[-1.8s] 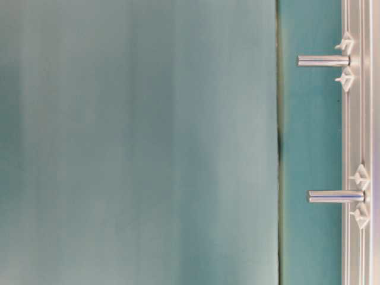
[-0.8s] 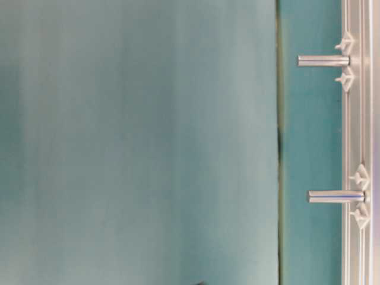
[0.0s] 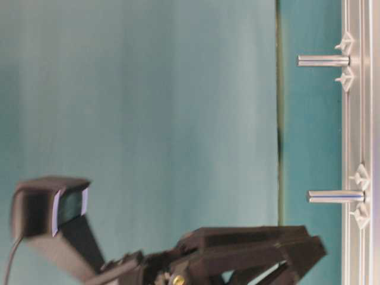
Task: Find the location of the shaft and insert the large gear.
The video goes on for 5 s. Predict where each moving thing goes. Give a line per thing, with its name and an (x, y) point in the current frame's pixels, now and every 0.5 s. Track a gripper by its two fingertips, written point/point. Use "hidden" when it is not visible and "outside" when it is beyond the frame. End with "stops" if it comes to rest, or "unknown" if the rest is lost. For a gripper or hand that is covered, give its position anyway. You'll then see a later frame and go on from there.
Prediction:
black robot gripper: (305, 230)/(323, 246) outside outside outside outside outside outside outside outside outside (274, 118)/(292, 121)

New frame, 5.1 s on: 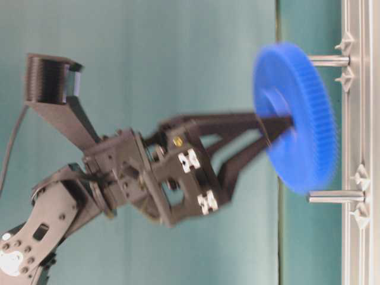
large blue gear: (295, 118) (294, 72) (299, 49) (300, 56) (298, 59) (297, 59) (296, 58) (295, 58) (324, 59) (338, 60) (338, 60)
black robot gripper: (274, 118)/(292, 121) (276, 74)/(295, 75) (282, 48)/(302, 47) (283, 53)/(299, 54) (284, 57)/(297, 56) (284, 56)/(294, 55) (283, 55)/(291, 54) (283, 54)/(288, 53) (301, 59)/(308, 58) (309, 61)/(316, 62) (262, 73)/(267, 75)

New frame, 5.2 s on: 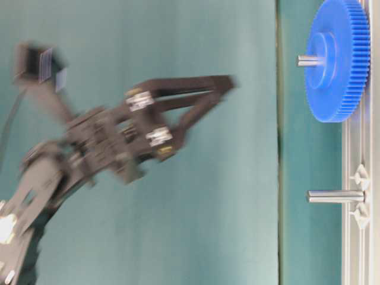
black robot gripper: (229, 81)/(234, 84) (187, 124)/(191, 129) (164, 171)/(170, 177) (155, 206)/(158, 217) (147, 241)/(144, 262) (145, 245)/(142, 268) (143, 248)/(140, 270) (143, 249)/(140, 272) (145, 250)/(142, 274) (147, 251)/(144, 274) (149, 252)/(146, 275)

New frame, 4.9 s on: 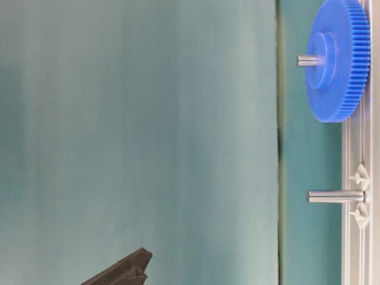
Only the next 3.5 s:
black robot gripper: (148, 252)/(145, 275) (150, 252)/(148, 276) (152, 252)/(149, 276) (152, 253)/(150, 276) (153, 253)/(151, 276) (154, 253)/(152, 277) stops

